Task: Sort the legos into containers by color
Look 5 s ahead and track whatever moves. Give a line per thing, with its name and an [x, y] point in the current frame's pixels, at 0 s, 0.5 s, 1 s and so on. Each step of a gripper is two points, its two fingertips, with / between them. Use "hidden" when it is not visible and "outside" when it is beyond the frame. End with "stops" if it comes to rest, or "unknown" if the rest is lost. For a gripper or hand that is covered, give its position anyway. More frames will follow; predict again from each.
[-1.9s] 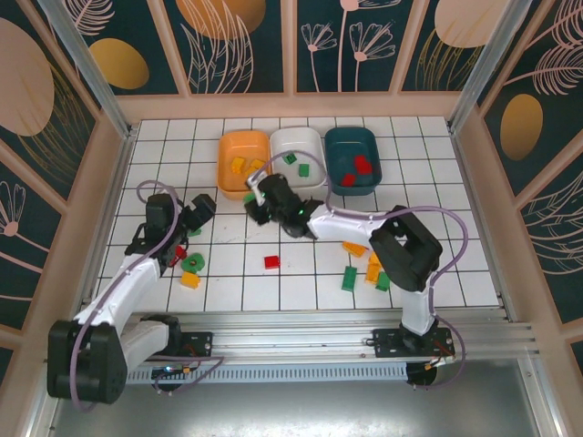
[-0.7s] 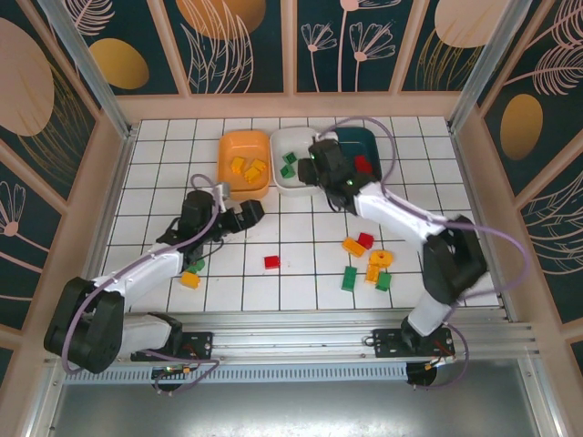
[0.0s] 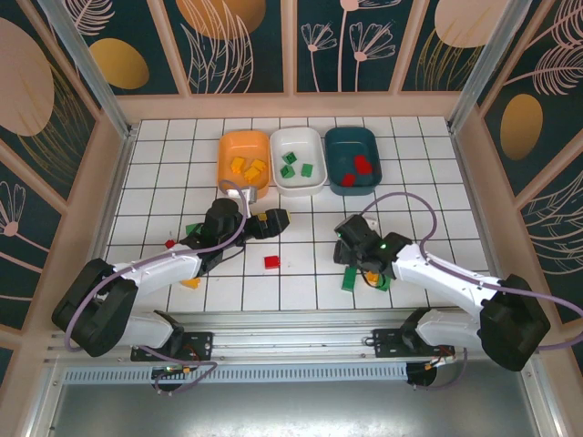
long green brick: [349, 279] hidden hidden hidden [294, 165] stops
square red brick: [271, 262] [271, 262] [271, 262] [271, 262] [271, 262] [271, 262] hidden hidden hidden hidden [354, 174]
robot's left gripper: [267, 216]/[288, 214] [265, 216]/[287, 213] [245, 211]/[270, 204] [192, 225]/[217, 207] [192, 231]/[217, 213] [190, 223]/[216, 206] [188, 230]/[213, 211] [190, 229]/[214, 211] [203, 227]/[227, 211] [258, 222]/[280, 216] [249, 217]/[273, 212]
robot's right gripper: [342, 252]/[361, 255] [342, 280]/[359, 284] [334, 254]/[341, 254] [310, 176]/[317, 176] [299, 157]/[317, 155] [263, 239]/[288, 232] [262, 261]/[283, 256] [268, 259]/[279, 256] [285, 225]/[296, 223] [355, 152]/[366, 154] [356, 145]/[376, 148]

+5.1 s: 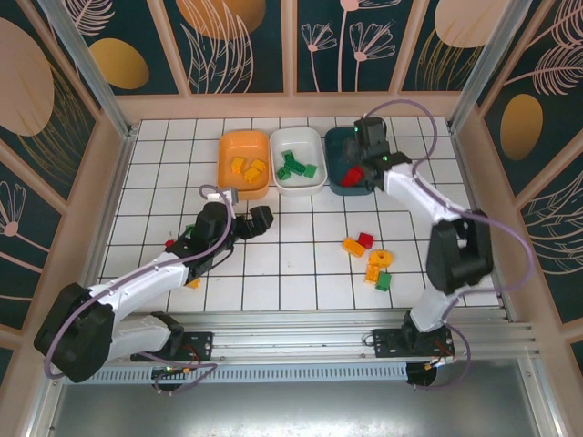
small green brick: [194, 230] hidden hidden hidden hidden [215, 227] [227, 228] [233, 228] [238, 228] [241, 229] hidden
long red brick: [174, 248] hidden [182, 251] [185, 247] [187, 245] [187, 245] [187, 245] [187, 245] [187, 245] [187, 245] hidden
robot's left gripper: [243, 217]/[268, 210] [184, 225]/[209, 206] [189, 230]/[205, 211] [184, 226]/[204, 207] [192, 217]/[214, 205] [225, 213]/[244, 202] [214, 222]/[235, 214] [219, 223]/[237, 221] [227, 222]/[238, 221] [251, 205]/[261, 205] [291, 161]/[301, 160]
robot's right gripper: [352, 147]/[373, 150] [329, 200]/[349, 199] [325, 205]/[344, 204] [323, 203]/[342, 202] [323, 203]/[342, 202] [323, 203]/[342, 202] [323, 203]/[342, 202] [323, 203]/[342, 202] [323, 204]/[341, 202] [325, 204]/[343, 203] [334, 201]/[353, 202]

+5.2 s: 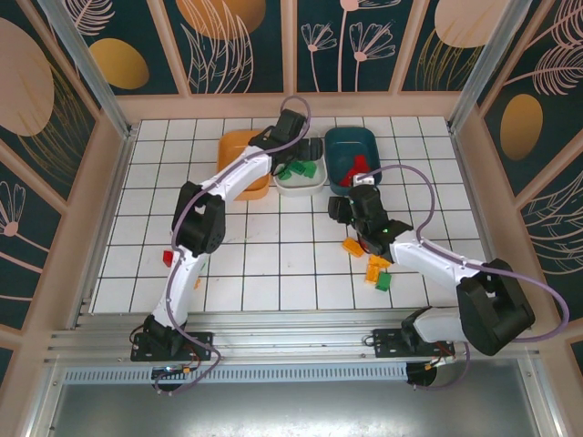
square red brick: [365, 240] [365, 240] [365, 240] hidden hidden hidden hidden [364, 164] stops
robot's left gripper: [290, 149]/[315, 148] [248, 172]/[279, 168] [224, 227]/[251, 217] [225, 223]/[252, 213] [222, 221]/[249, 211] [216, 223]/[243, 211] [202, 226]/[230, 213] [175, 243]/[195, 225] [180, 248]/[197, 234] [183, 242]/[191, 236] [219, 208]/[227, 204]
robot's right gripper: [336, 200]/[355, 201] [349, 202]/[369, 205] [362, 221]/[381, 227] [358, 233]/[375, 237] [360, 227]/[369, 229] [361, 166]/[371, 169] [356, 145]/[374, 150] [330, 180]/[349, 182] [336, 201]/[354, 202] [335, 198]/[353, 199] [347, 196]/[363, 199]

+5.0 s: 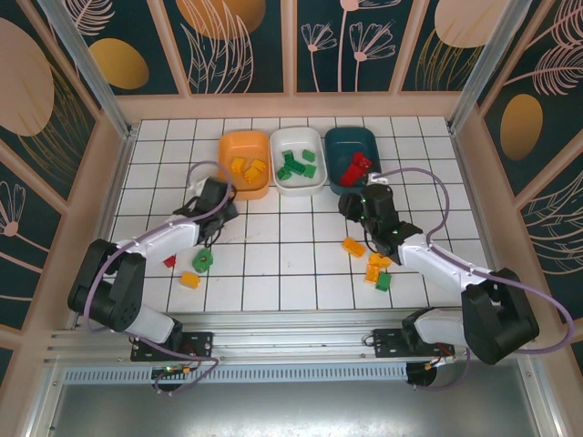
long red brick: hidden [325, 173] [342, 178] [358, 183] stops
long orange brick: [353, 247] [353, 247] [353, 247] [353, 247] hidden hidden hidden [356, 242] [346, 235] [312, 219] [273, 201]
robot's left gripper: [218, 210]/[226, 206] [318, 170]/[326, 169] [341, 159]/[352, 159] [312, 143]/[337, 146] [203, 226]/[232, 215] [198, 238]/[226, 223] [203, 234]/[231, 220] [201, 230]/[229, 216] [198, 230]/[225, 215] [190, 237]/[212, 218] [201, 234]/[222, 217]
robot's right gripper: [346, 196]/[363, 199] [380, 197]/[397, 207] [382, 197]/[398, 207] [374, 196]/[391, 205] [343, 210]/[365, 215] [341, 251]/[365, 253] [344, 250]/[366, 248] [356, 238]/[370, 237] [346, 230]/[354, 230] [282, 182]/[289, 181] [242, 163]/[259, 160]

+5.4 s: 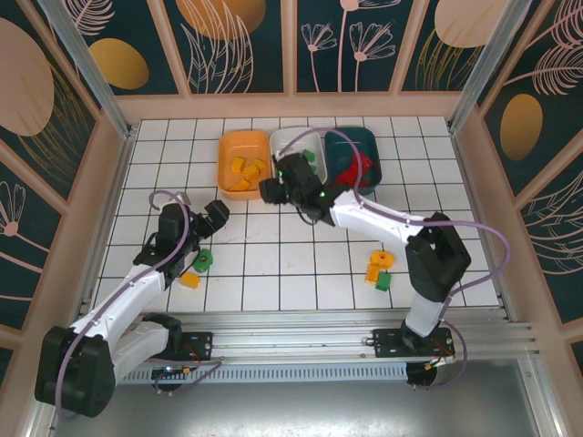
rounded green piece with hole: [202, 260] hidden hidden hidden hidden hidden hidden [300, 181] stops
robot's left gripper: [200, 223]/[222, 207] [169, 219]/[191, 197] [168, 222]/[189, 200] [168, 222]/[189, 200] [171, 223]/[191, 201] [180, 241]/[197, 218] [177, 265]/[194, 238] [183, 291]/[196, 266] [191, 296]/[201, 274] [191, 297]/[198, 283] [191, 294]/[197, 285]
robot's right gripper: [266, 186]/[284, 182] [204, 263]/[224, 246] [193, 264]/[212, 246] [200, 256]/[215, 243] [221, 236]/[236, 226] [285, 164]/[302, 163] [285, 159]/[310, 160] [296, 160]/[323, 161] [303, 174]/[329, 175] [306, 179]/[332, 180] [309, 177]/[334, 178]

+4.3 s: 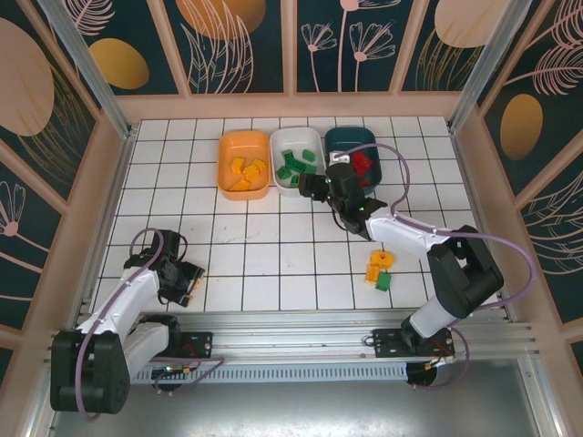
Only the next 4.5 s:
square orange brick: [189, 280] [189, 280] [189, 280] hidden hidden hidden [230, 178] stops
small red piece: hidden hidden hidden [169, 259] [169, 259] [169, 259] [169, 259] [170, 259] [178, 255] [187, 252]
robot's left gripper: [190, 296]/[200, 279] [192, 296]/[197, 286] [198, 254]/[205, 246] [224, 180]/[231, 174] [229, 170]/[250, 157] [166, 204]/[188, 180] [152, 257]/[169, 233] [161, 261]/[174, 245] [173, 252]/[179, 245] [181, 248]/[185, 243]
robot's right gripper: [306, 177]/[331, 178] [308, 176]/[333, 177] [309, 177]/[334, 178] [313, 181]/[339, 182] [314, 183]/[340, 183] [307, 192]/[334, 190] stops

